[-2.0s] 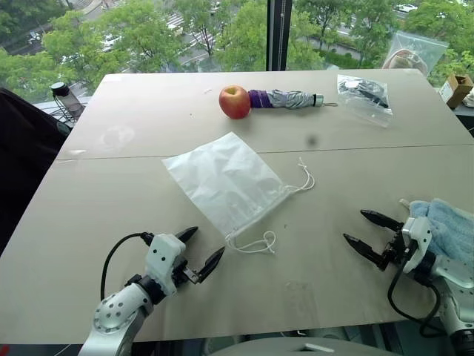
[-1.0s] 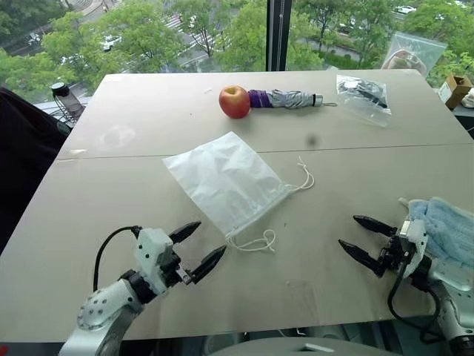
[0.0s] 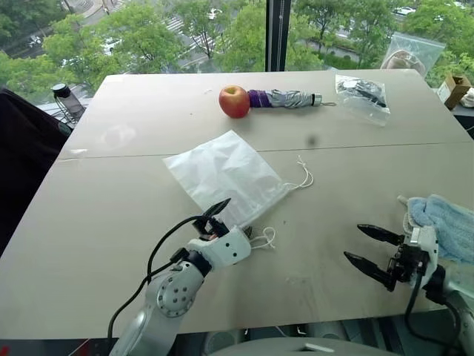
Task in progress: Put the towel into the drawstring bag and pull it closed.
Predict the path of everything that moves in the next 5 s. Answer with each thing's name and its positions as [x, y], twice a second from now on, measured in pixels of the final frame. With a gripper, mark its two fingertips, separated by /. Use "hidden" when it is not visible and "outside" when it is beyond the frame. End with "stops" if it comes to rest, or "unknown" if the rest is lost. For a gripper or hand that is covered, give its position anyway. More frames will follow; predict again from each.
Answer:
white drawstring bag: [227, 182] [223, 177] [221, 172] [219, 166] [218, 161] [217, 155] [215, 149] [213, 148] [218, 147] [230, 145] [236, 141]
light blue towel: [446, 232] [446, 232] [446, 232] [446, 232] [446, 232] [446, 232] [444, 230] [442, 222] [419, 208] [358, 185] [300, 175]
left gripper: [230, 198]/[251, 227] [229, 189]/[247, 215] [221, 188]/[240, 212] [210, 177]/[231, 205] [211, 175]/[224, 197] [215, 167]/[217, 174] [210, 145]/[212, 147] [208, 144]/[211, 145] [213, 144]/[215, 146] [229, 138]/[231, 140] [246, 138]/[248, 140]
right gripper: [344, 252]/[357, 225] [345, 247]/[361, 222] [344, 243]/[359, 218] [341, 241]/[357, 216] [338, 234]/[354, 209] [362, 213]/[387, 194] [402, 206]/[439, 193] [414, 233]/[440, 220] [406, 216]/[414, 212] [352, 189]/[357, 185] [299, 176]/[302, 172]

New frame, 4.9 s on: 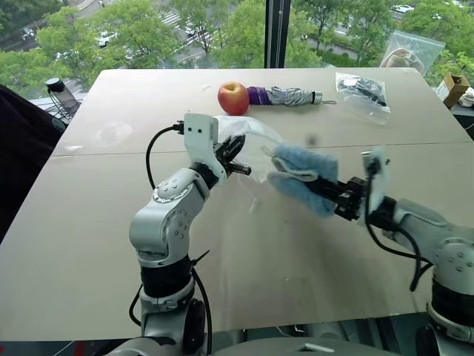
white drawstring bag: [239, 145] [223, 123] [219, 112] [222, 102] [227, 98] [219, 117] [216, 140] [211, 148] [207, 151] [205, 155] [214, 142]
light blue towel: [304, 179] [286, 158] [274, 147] [266, 145] [270, 140] [268, 158] [267, 169] [264, 173] [258, 167] [242, 169] [248, 155]
left gripper: [244, 135]/[245, 137] [257, 148]/[258, 151] [265, 155]/[266, 158] [274, 154]/[275, 157] [279, 155]/[281, 158] [255, 152]/[257, 155] [244, 154]/[245, 156] [240, 157]/[241, 160] [240, 165]/[241, 167] [249, 170]/[251, 173] [254, 168]/[255, 171]
right gripper: [303, 181]/[306, 177] [284, 158]/[287, 155] [271, 145]/[274, 142] [264, 144]/[268, 141] [270, 138]/[275, 135] [275, 153]/[279, 150] [277, 167]/[284, 164] [266, 190]/[282, 175] [260, 180]/[269, 172] [244, 176]/[248, 172] [249, 161]/[253, 158]

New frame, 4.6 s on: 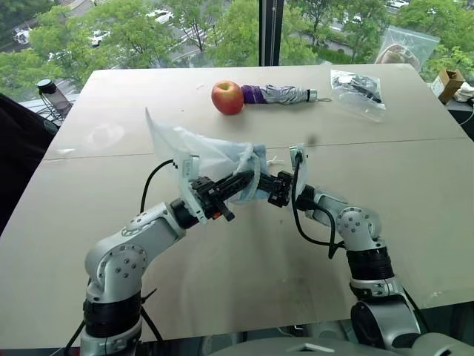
white drawstring bag: [204, 156] [216, 138] [228, 121] [220, 125] [213, 146] [214, 142] [227, 120] [249, 125] [233, 132] [229, 133] [226, 134]
light blue towel: [238, 169] [250, 151] [262, 134] [258, 136] [250, 154] [248, 150] [250, 135] [262, 133] [254, 134] [249, 135] [246, 137]
left gripper: [252, 171]/[253, 174] [255, 167]/[256, 170] [257, 163]/[258, 166] [252, 156]/[252, 159] [244, 154]/[245, 157] [253, 163]/[253, 166] [280, 164]/[281, 167] [274, 153]/[275, 156] [246, 126]/[248, 129] [239, 128]/[240, 131] [238, 130]/[239, 133]
right gripper: [241, 177]/[244, 173] [251, 158]/[255, 154] [262, 139]/[267, 135] [256, 148]/[265, 140] [252, 176]/[266, 163] [254, 161]/[263, 155] [263, 139]/[267, 135] [268, 144]/[277, 139] [264, 163]/[284, 150] [276, 153]/[296, 141] [278, 145]/[286, 143]

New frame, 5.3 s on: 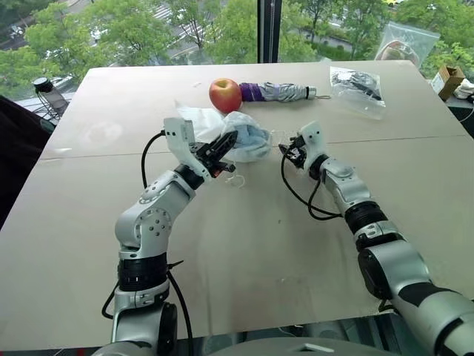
white drawstring bag: [225, 134] [224, 135] [222, 135] [261, 121] [295, 112] [330, 104] [317, 99] [308, 93] [290, 117] [314, 100] [305, 105]
light blue towel: [246, 137] [244, 138] [243, 139] [277, 118] [312, 109] [346, 100] [335, 102] [324, 88] [310, 99] [332, 97] [320, 106]
left gripper: [236, 131]/[238, 133] [235, 132]/[236, 135] [234, 134]/[235, 137] [238, 123]/[241, 126] [245, 133]/[255, 138] [253, 144]/[268, 150] [306, 154]/[321, 164] [345, 165]/[358, 177] [334, 154]/[349, 166] [243, 136]/[257, 140] [271, 152]/[285, 161]
right gripper: [278, 145]/[282, 144] [290, 135]/[294, 134] [302, 125]/[305, 123] [346, 78]/[349, 77] [365, 42]/[368, 42] [384, 7]/[387, 7] [372, 0]/[376, 0] [352, 0]/[355, 0] [335, 0]/[338, 0] [354, 0]/[358, 0] [341, 0]/[345, 0]

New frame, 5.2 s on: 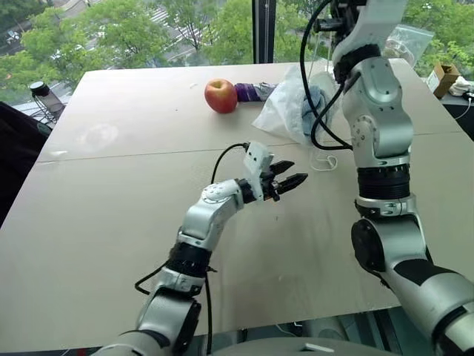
white drawstring bag: [298, 108] [293, 114] [291, 116] [292, 118] [290, 116] [286, 112] [269, 95] [253, 90] [250, 85] [257, 46] [255, 54]
light blue towel: [312, 111] [304, 116] [301, 119] [301, 121] [300, 120] [293, 116] [265, 95] [252, 84] [250, 79] [259, 59] [259, 34]
left gripper: [295, 162]/[308, 174] [313, 156]/[330, 165] [307, 157]/[322, 166] [286, 164]/[301, 171] [289, 150]/[302, 156] [276, 148]/[279, 149] [190, 102]/[193, 103] [142, 35]/[145, 37] [123, 9]/[126, 10] [119, 6]/[123, 7] [105, 0]/[109, 0]
right gripper: [333, 0]/[337, 0] [323, 4]/[327, 2] [322, 13]/[326, 12] [325, 13]/[328, 12] [326, 13]/[330, 11] [336, 11]/[340, 9] [376, 3]/[379, 1] [372, 1]/[376, 0] [389, 0]/[393, 0] [394, 0]/[400, 0] [421, 0]/[426, 0]

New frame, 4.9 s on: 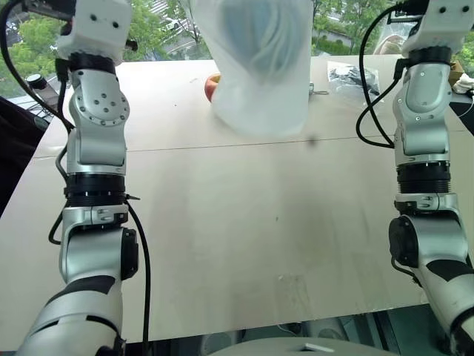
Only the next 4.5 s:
white drawstring bag: [256, 56] [252, 46] [248, 70] [238, 94] [233, 90] [240, 90] [267, 89] [292, 99] [284, 109] [276, 119]
light blue towel: [259, 33] [256, 39] [247, 69] [238, 99] [237, 105] [244, 115] [266, 117] [287, 128] [282, 125] [276, 123]
left gripper: [102, 0]/[106, 0] [116, 0]/[119, 0] [116, 3]/[119, 3] [99, 3]/[103, 4] [78, 3]/[82, 4] [82, 8]/[86, 10] [92, 28]/[96, 29] [104, 57]/[108, 58] [147, 96]/[156, 101] [191, 135]/[204, 143]
right gripper: [422, 0]/[427, 0] [418, 0]/[423, 0] [389, 10]/[393, 8] [365, 17]/[369, 15] [369, 25]/[373, 24] [379, 22]/[382, 21] [415, 26]/[419, 24] [447, 48]/[451, 47] [396, 92]/[404, 88] [345, 136]/[356, 130]

